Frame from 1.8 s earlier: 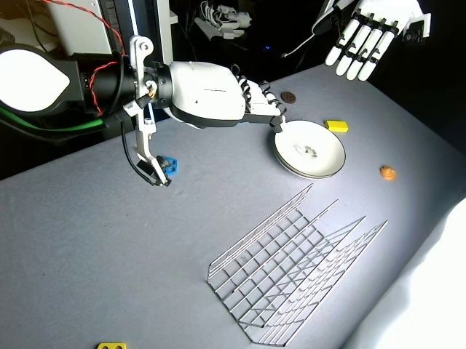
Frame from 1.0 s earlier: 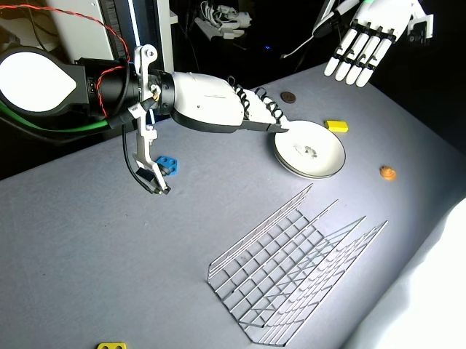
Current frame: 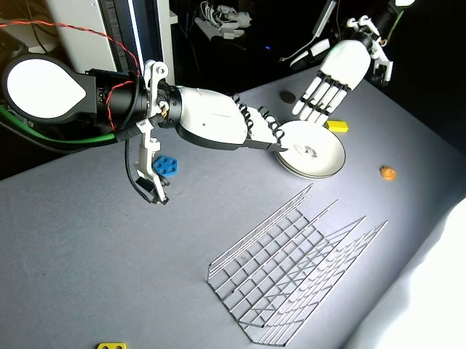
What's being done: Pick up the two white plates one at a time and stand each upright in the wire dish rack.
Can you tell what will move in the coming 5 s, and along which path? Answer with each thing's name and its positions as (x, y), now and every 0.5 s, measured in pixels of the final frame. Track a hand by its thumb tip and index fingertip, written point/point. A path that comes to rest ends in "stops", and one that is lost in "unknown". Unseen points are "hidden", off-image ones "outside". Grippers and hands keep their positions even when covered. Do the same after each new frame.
white plate with dark rim: (310, 148) (310, 148) (310, 148) (310, 148) (309, 148) (303, 152) (300, 154) stops
left robot hand: (209, 135)/(279, 135) (210, 139)/(280, 140) (211, 141)/(282, 141) (211, 140)/(284, 140) (212, 140)/(285, 139) (215, 140)/(292, 139) (227, 157)/(301, 142) (241, 170)/(306, 146) (252, 170)/(309, 148) (260, 171)/(307, 150) (265, 167)/(304, 149)
right robot hand: (291, 66)/(295, 113) (294, 78)/(299, 124) (297, 86)/(304, 131) (300, 89)/(307, 135) (299, 92)/(306, 137) (288, 98)/(294, 144) (281, 103)/(287, 148) (281, 103)/(288, 148) (282, 103)/(288, 148) (282, 103)/(289, 148) (286, 99)/(296, 145)

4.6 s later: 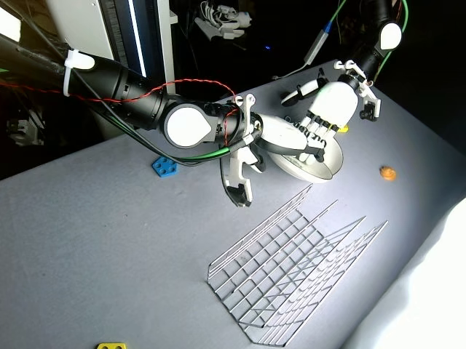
white plate with dark rim: (300, 154) (299, 153) (298, 151) (297, 149) (295, 145) (293, 139) (300, 128) (313, 122) (328, 127) (331, 153) (331, 165)
left robot hand: (261, 171)/(306, 151) (265, 166)/(303, 148) (269, 162)/(300, 146) (273, 155)/(298, 142) (274, 142)/(297, 134) (276, 129)/(299, 126) (286, 114)/(308, 113) (299, 105)/(322, 105) (312, 106)/(339, 108) (315, 126)/(345, 131) (316, 136)/(345, 143)
right robot hand: (282, 103)/(289, 148) (287, 98)/(298, 144) (291, 94)/(306, 139) (297, 86)/(316, 131) (310, 64)/(332, 109) (316, 59)/(339, 104) (320, 60)/(338, 109) (322, 64)/(338, 113) (319, 70)/(333, 120) (312, 80)/(327, 131) (307, 90)/(325, 139)

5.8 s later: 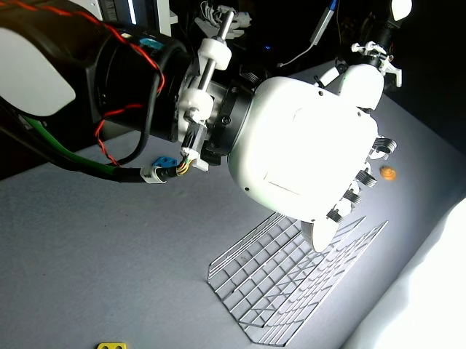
white plate with dark rim: (329, 189) (331, 199) (326, 210) (321, 221) (309, 242) (296, 265) (288, 275) (290, 273) (295, 277) stops
left robot hand: (317, 160)/(345, 168) (318, 173)/(348, 182) (318, 182)/(345, 196) (318, 192)/(341, 210) (309, 214)/(329, 233) (299, 239)/(315, 258) (294, 248)/(309, 268) (302, 244)/(312, 265) (308, 231)/(331, 280) (320, 208)/(365, 245) (332, 186)/(399, 210)

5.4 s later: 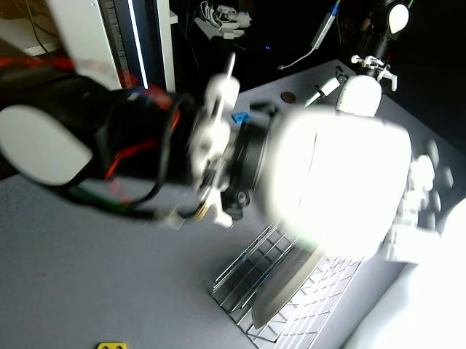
left robot hand: (342, 167)/(426, 182) (306, 135)/(370, 142) (290, 141)/(356, 131) (283, 146)/(347, 131) (283, 152)/(341, 137) (282, 157)/(334, 144) (285, 155)/(330, 146) (285, 152)/(323, 147) (292, 147)/(320, 143) (291, 151)/(318, 144) (288, 153)/(315, 146)
right robot hand: (305, 106)/(328, 149) (305, 106)/(328, 150) (305, 106)/(328, 150) (305, 106)/(328, 150) (305, 106)/(328, 150) (305, 106)/(328, 150) (305, 106)/(328, 150) (305, 106)/(328, 150) (305, 106)/(328, 150) (308, 101)/(331, 146) (313, 90)/(337, 137)

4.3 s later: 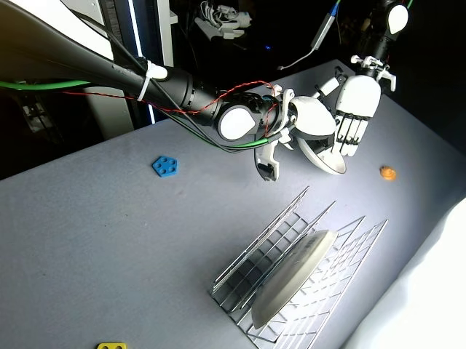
white plate with dark rim: (319, 147) (316, 150) (311, 150) (308, 148) (316, 137) (330, 133) (327, 139) (323, 155) (320, 168) (319, 176) (317, 184)
left robot hand: (293, 149)/(320, 142) (289, 153)/(316, 145) (291, 146)/(316, 142) (294, 137)/(317, 136) (304, 121)/(328, 123) (317, 115)/(343, 118) (316, 119)/(343, 125) (312, 130)/(341, 141) (309, 139)/(338, 155) (306, 145)/(336, 165) (304, 151)/(334, 175)
right robot hand: (306, 106)/(328, 150) (311, 94)/(334, 140) (318, 87)/(345, 134) (322, 84)/(352, 131) (328, 82)/(358, 130) (328, 82)/(358, 131) (328, 82)/(358, 129) (326, 83)/(356, 130) stops

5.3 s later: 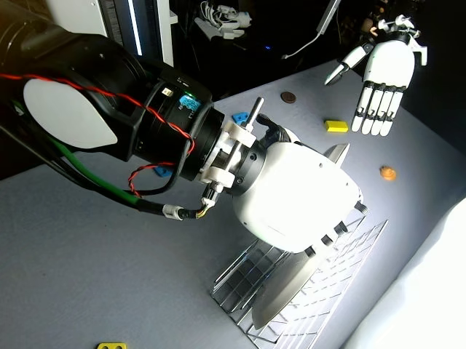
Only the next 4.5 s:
white plate with dark rim: (293, 278) (294, 281) (296, 286) (299, 291) (301, 297) (300, 302) (292, 291) stops
white plate with dark rim: (316, 188) (315, 205) (311, 210) (307, 214) (304, 219) stops
left robot hand: (303, 154)/(333, 181) (305, 169)/(333, 196) (301, 175)/(329, 201) (297, 181)/(325, 206) (293, 186)/(320, 210) (297, 177)/(337, 210) (299, 167)/(352, 210) (304, 151)/(379, 193) (280, 132)/(364, 160) (256, 133)/(328, 156)
right robot hand: (325, 84)/(355, 130) (325, 84)/(355, 130) (325, 84)/(355, 130) (325, 84)/(355, 130) (325, 84)/(355, 130) (325, 84)/(355, 130) (325, 84)/(355, 130) (323, 83)/(352, 130) (314, 79)/(340, 126) (305, 74)/(323, 122)

